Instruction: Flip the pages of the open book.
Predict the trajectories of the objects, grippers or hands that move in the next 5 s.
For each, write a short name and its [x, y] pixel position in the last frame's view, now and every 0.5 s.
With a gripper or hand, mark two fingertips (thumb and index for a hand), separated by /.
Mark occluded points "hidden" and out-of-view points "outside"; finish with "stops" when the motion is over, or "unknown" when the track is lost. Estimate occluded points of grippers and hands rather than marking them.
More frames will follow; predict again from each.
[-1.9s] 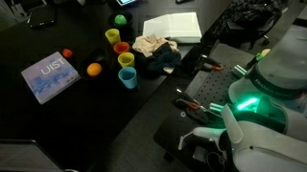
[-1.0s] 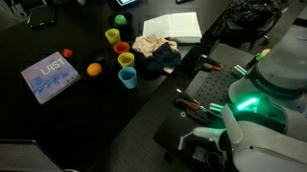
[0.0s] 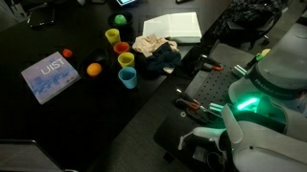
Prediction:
clear plastic snack bag: hidden hidden hidden hidden [12, 39] [21, 26] [42, 2] hidden hidden hidden hidden
human hand on the left: outside [3, 59]/[0, 62] [1, 64]/[0, 66] [6, 52]/[3, 55] [14, 27]/[9, 28] [15, 17]/[11, 21] outside outside outside outside outside
gripper: outside outside outside/[182, 4] [197, 3]/[180, 8] [198, 8]/[181, 10] [198, 18]/[183, 16] [199, 23]/[185, 20] [201, 28]/[187, 26] [198, 30]/[186, 26] [198, 30]/[186, 24] [198, 29]/[186, 23]

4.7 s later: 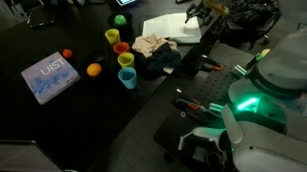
white book page: [184, 25] [184, 25] [184, 25] [183, 25] [181, 24] [179, 23] [171, 22] [163, 22] [156, 27] stops
gripper: [198, 30]/[186, 24] [197, 29]/[186, 23] [195, 27]/[183, 21] [192, 23]/[180, 18] [188, 21]/[176, 16] [182, 17]/[169, 13] [173, 14]/[159, 12] [159, 16]/[145, 15] [153, 30]/[140, 31] [150, 24]/[137, 26] [148, 10]/[134, 12]

